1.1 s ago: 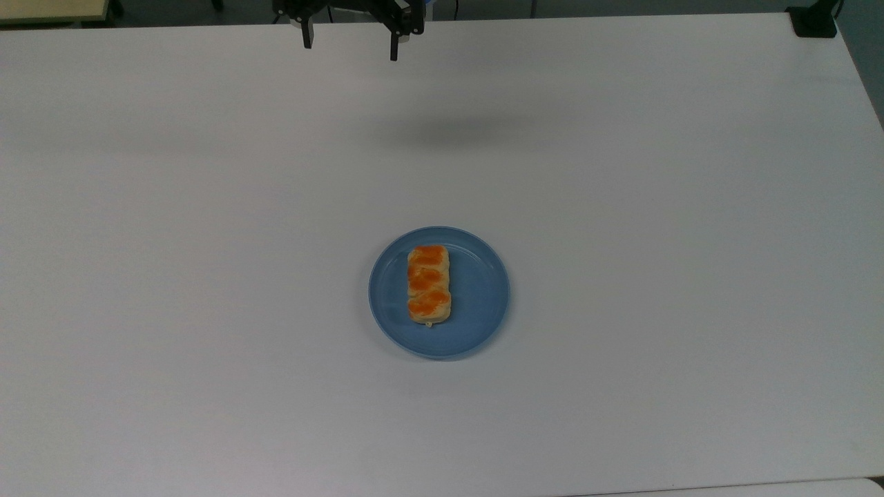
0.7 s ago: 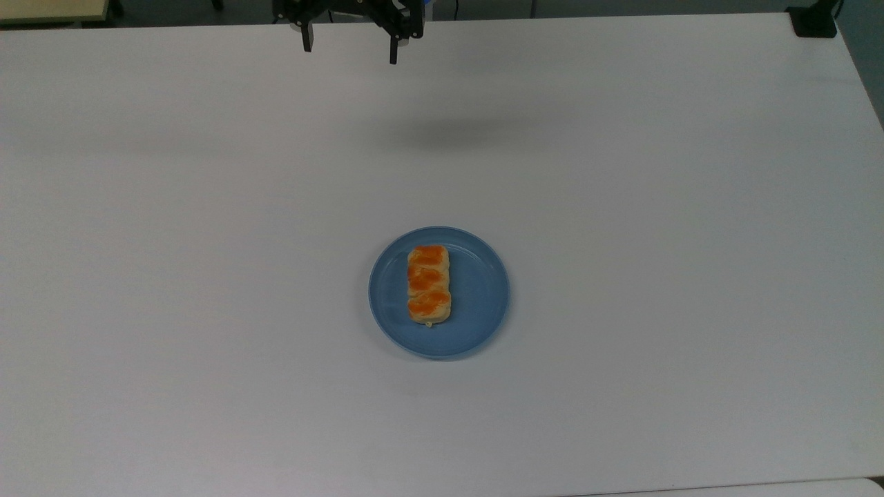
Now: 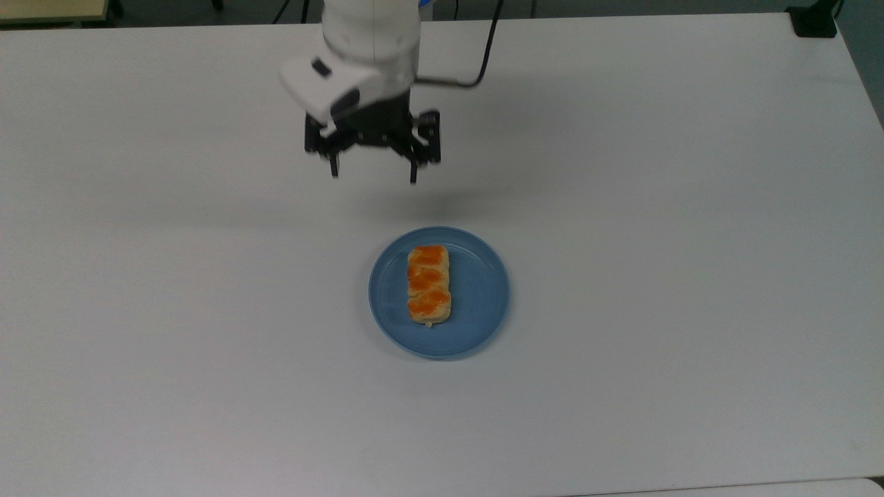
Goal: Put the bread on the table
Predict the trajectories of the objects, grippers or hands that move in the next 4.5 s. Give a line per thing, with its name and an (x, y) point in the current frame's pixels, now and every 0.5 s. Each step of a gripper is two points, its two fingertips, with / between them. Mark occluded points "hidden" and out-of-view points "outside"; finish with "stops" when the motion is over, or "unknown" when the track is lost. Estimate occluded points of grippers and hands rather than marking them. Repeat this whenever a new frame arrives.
golden bread loaf: (428, 284) (428, 284) (429, 285) (443, 289) (531, 263) (574, 251) (566, 257) stops
gripper: (340, 172)/(410, 178) (382, 260)/(445, 264) (402, 284)/(461, 291) (425, 294)/(447, 297) (516, 272)/(534, 273) (567, 253)/(595, 253) (547, 252)/(605, 253) (464, 186)/(533, 190) (335, 98)/(412, 99) (293, 33)/(373, 36)

